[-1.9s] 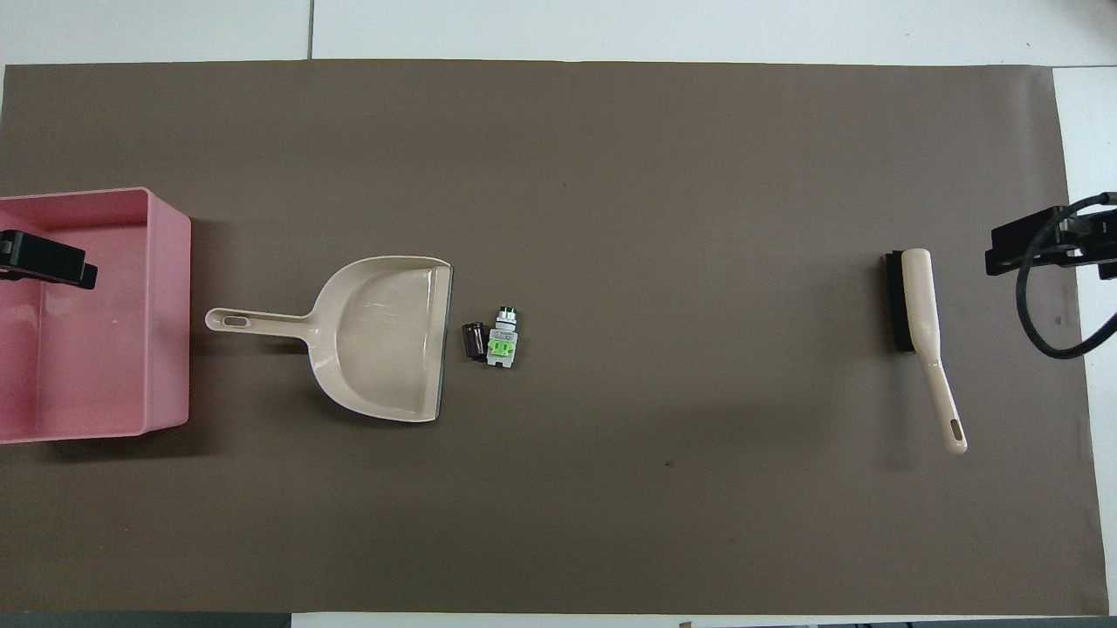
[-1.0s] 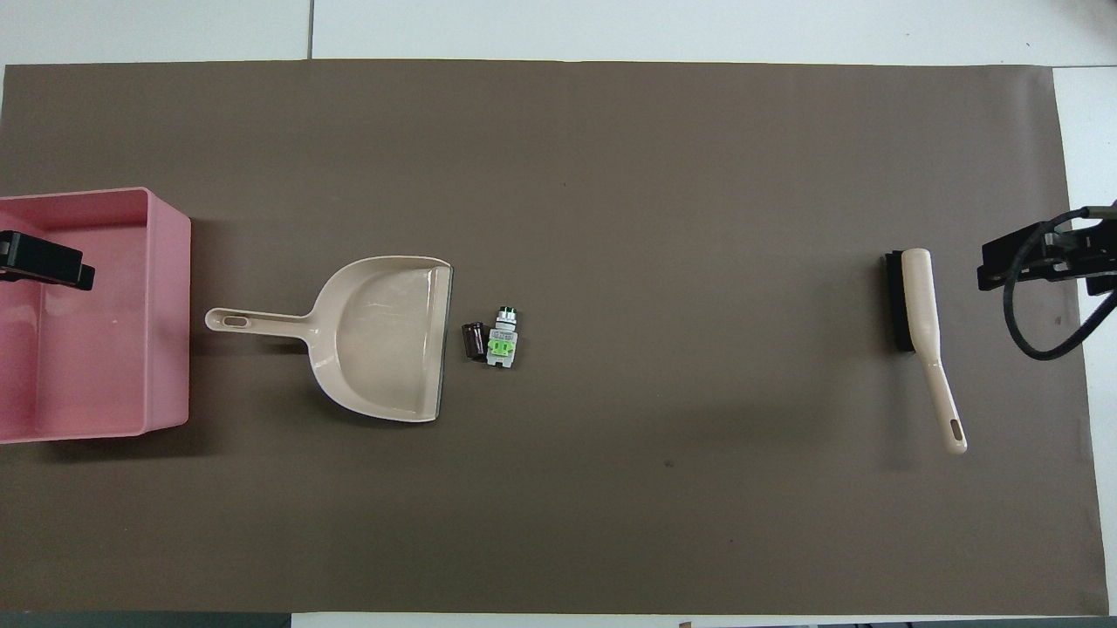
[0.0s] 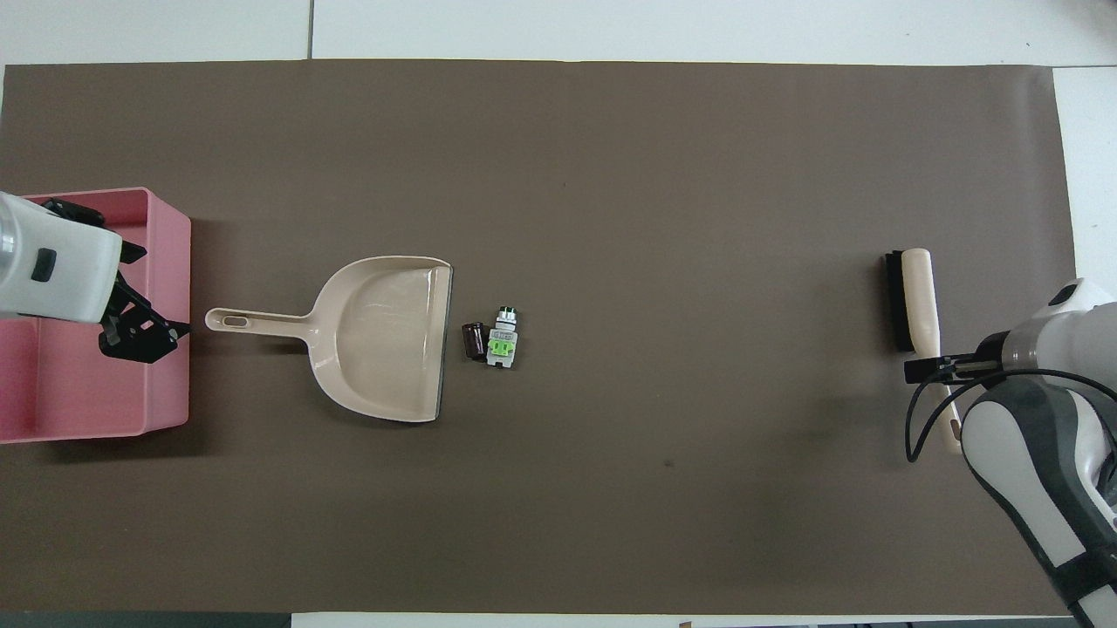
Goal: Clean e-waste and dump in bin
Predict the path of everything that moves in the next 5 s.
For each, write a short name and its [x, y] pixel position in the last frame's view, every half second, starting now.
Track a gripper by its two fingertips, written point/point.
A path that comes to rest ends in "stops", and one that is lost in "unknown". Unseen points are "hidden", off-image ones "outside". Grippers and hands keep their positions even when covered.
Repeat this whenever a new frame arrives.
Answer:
beige hand brush with black bristles: [923, 338] [923, 338] [923, 338] [923, 338] [906, 321] [780, 324] [671, 347] [593, 360] [549, 369] [489, 383] [418, 399]
white and green push-button switch: [503, 338] [503, 338] [503, 338] [503, 338] [503, 338] [503, 338] [503, 338] [502, 338] [500, 338] [465, 347] [391, 365]
small black capacitor: [475, 340] [475, 340] [475, 340] [475, 340] [475, 340] [475, 340] [475, 340] [475, 340] [475, 340] [439, 341] [360, 346]
robot's left gripper: [175, 327]/[136, 255] [227, 339]/[221, 268] [265, 331]/[269, 269] [274, 357]/[278, 298] [273, 358]/[278, 299] [276, 348]/[279, 310] [278, 340]/[280, 318] stops
robot's right gripper: [978, 369]/[911, 372] [973, 382]/[909, 385] [959, 384]/[912, 386] [942, 385]/[923, 385] [934, 370]/[916, 371] [800, 377]/[781, 380] [669, 408]/[649, 410] [591, 417]/[572, 419] [564, 408]/[547, 411] [513, 431]/[495, 434] [423, 454]/[404, 455]

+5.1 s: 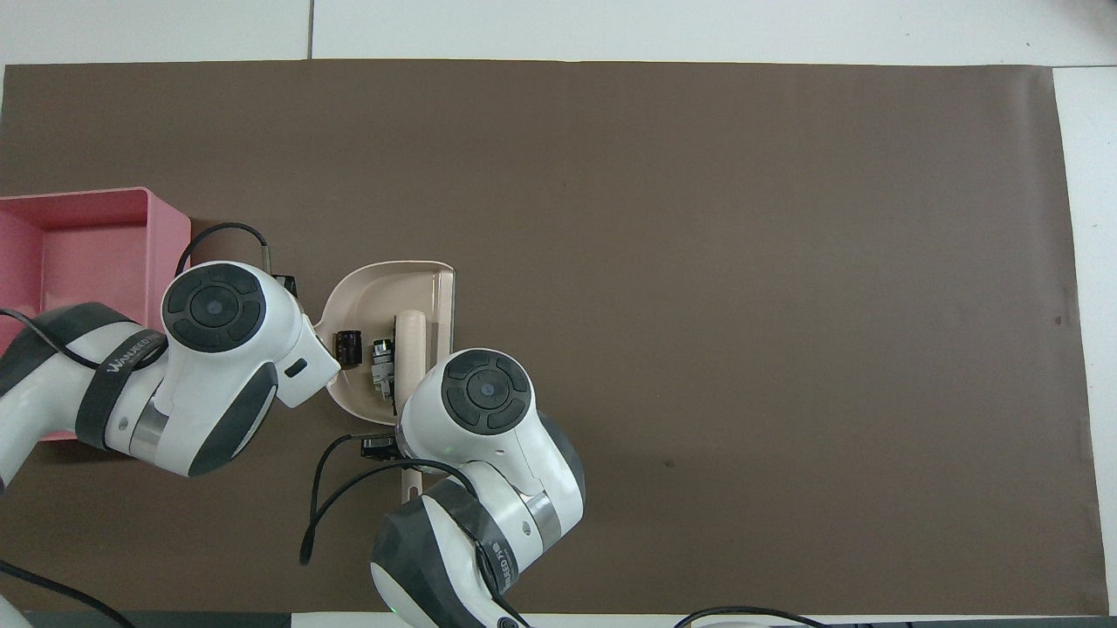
beige dustpan: [361, 342] [377, 355] [403, 354] [378, 331] [320, 297] [175, 267] [37, 248] [0, 265] [0, 264] hidden hidden
beige hand brush with black bristles: [410, 399] [445, 396] [516, 384] [674, 333] [831, 300] [908, 302] [920, 314] stops
white and green push-button switch: [382, 366] [400, 384] [428, 382] [398, 363] [332, 334] [190, 312] hidden hidden hidden hidden [104, 344]
small black capacitor: [349, 349] [384, 360] [392, 356] [366, 335] [311, 306] [172, 282] hidden hidden hidden hidden [145, 363]
robot's left gripper: [283, 345]/[285, 323] [300, 354]/[304, 333] [331, 355]/[333, 333] [322, 344]/[323, 323] [257, 316]/[258, 292] [97, 299]/[97, 273] outside outside outside outside outside
robot's right gripper: [420, 453]/[401, 453] [456, 455]/[436, 457] [534, 442]/[514, 444] [700, 363]/[679, 362] [874, 328]/[855, 329] [945, 350]/[927, 351] [942, 359]/[924, 360] [970, 346]/[921, 350] [1062, 277]/[973, 278] [1108, 278]/[1005, 270] [1094, 283]/[991, 275]

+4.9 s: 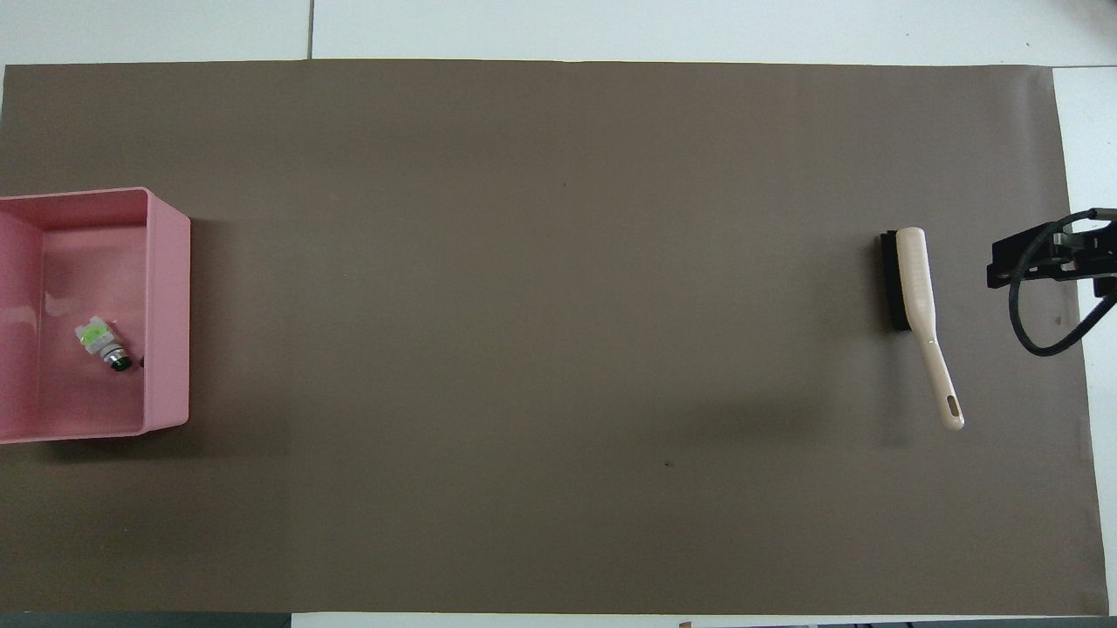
beige dustpan: hidden hidden hidden hidden hidden [7, 281] [58, 276] [207, 295] [344, 312] [412, 313] [412, 319]
robot's left gripper: outside outside outside outside outside outside outside [117, 295]/[121, 270] [265, 313]/[267, 291] [337, 314]/[338, 292] [339, 321]/[340, 299]

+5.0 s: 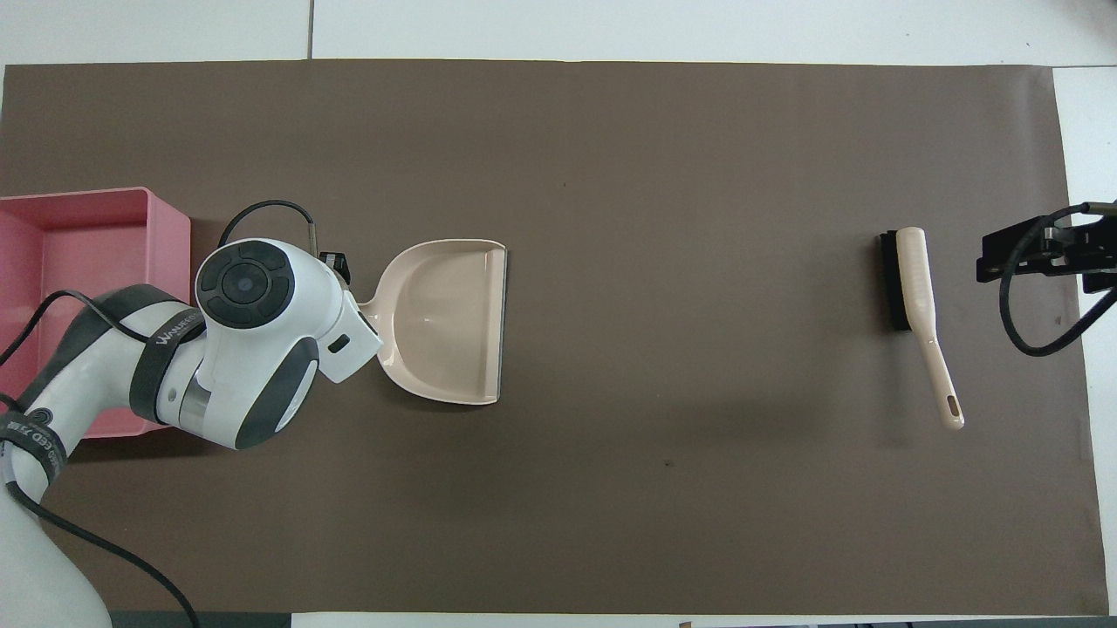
robot's left gripper: [339, 321]/[340, 299] [338, 334]/[341, 291] [323, 341]/[326, 276] [220, 322]/[211, 253] [106, 335]/[75, 273] [75, 325]/[11, 279] [61, 297]/outside [22, 286]/outside [8, 289]/outside [16, 296]/outside [12, 288]/outside

